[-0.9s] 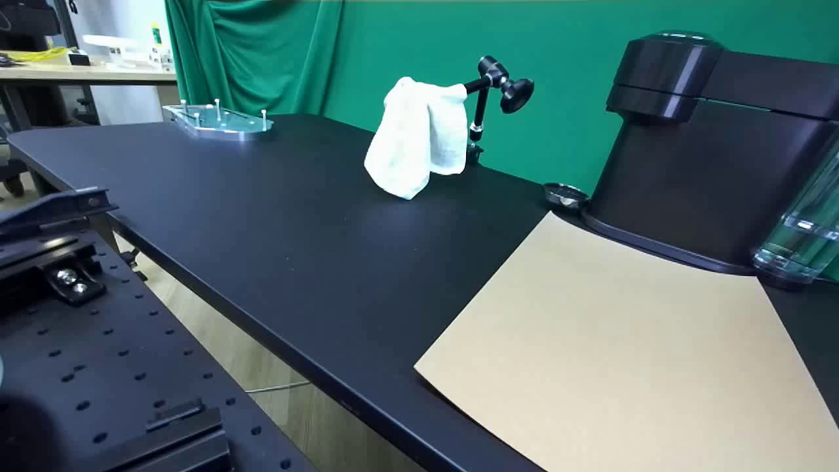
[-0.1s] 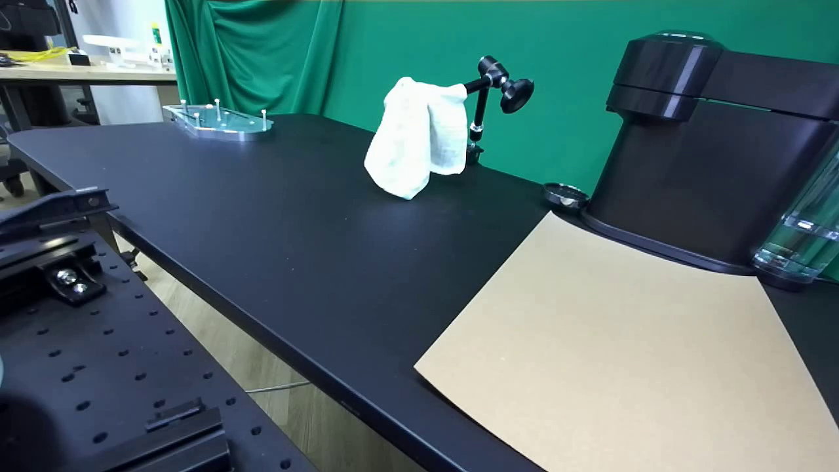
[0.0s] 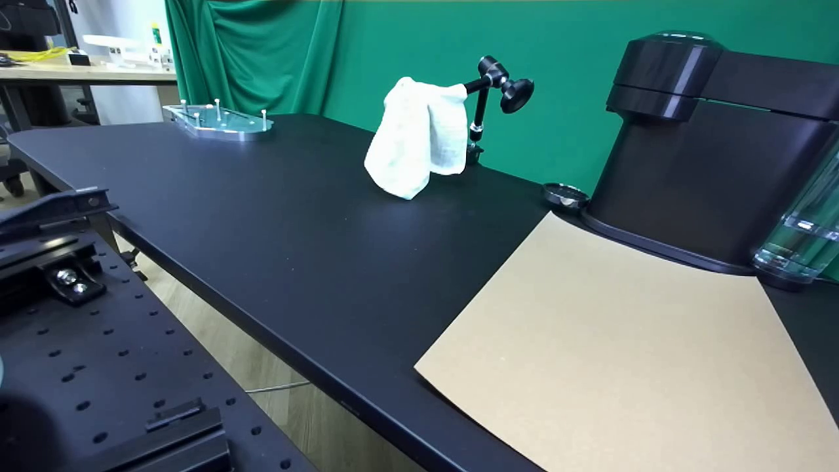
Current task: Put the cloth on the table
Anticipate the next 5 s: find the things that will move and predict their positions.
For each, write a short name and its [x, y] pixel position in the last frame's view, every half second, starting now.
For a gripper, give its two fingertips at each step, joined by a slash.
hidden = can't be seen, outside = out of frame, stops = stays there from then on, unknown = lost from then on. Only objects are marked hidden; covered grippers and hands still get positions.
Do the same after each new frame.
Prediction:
white cloth: [416, 136] [416, 136] [416, 136] [416, 136] [416, 136] [416, 136] [416, 136] [416, 136] [416, 136] [418, 134] [427, 106]
black robot gripper: outside outside [431, 5]/[498, 23] [436, 23]/[495, 39] [432, 39]/[486, 54] [427, 55]/[477, 69] [423, 69]/[467, 83] [423, 78]/[450, 89] [425, 88]/[434, 92] [430, 82]/[432, 84] [435, 33]/[437, 36]

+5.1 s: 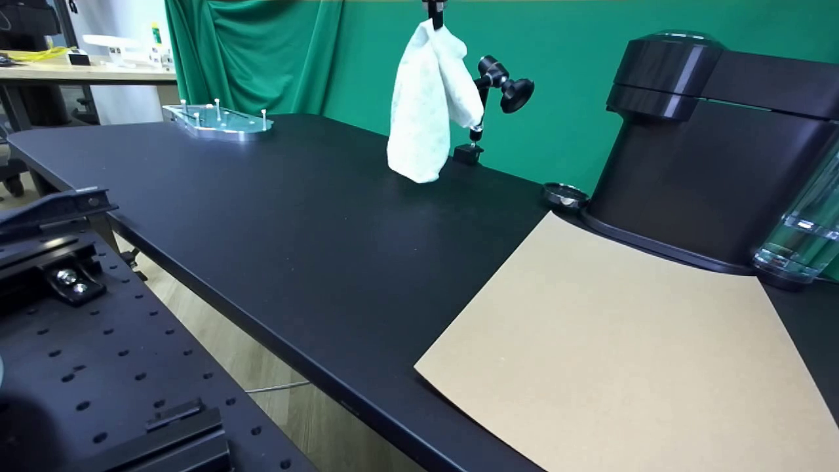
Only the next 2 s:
white cloth: [429, 102] [380, 98] [337, 99] [336, 136] [334, 173]
black robot gripper: [435, 26]/[438, 29] [378, 14]/[382, 16] [327, 7]/[335, 8] [319, 27]/[350, 32] [312, 47]/[364, 55]

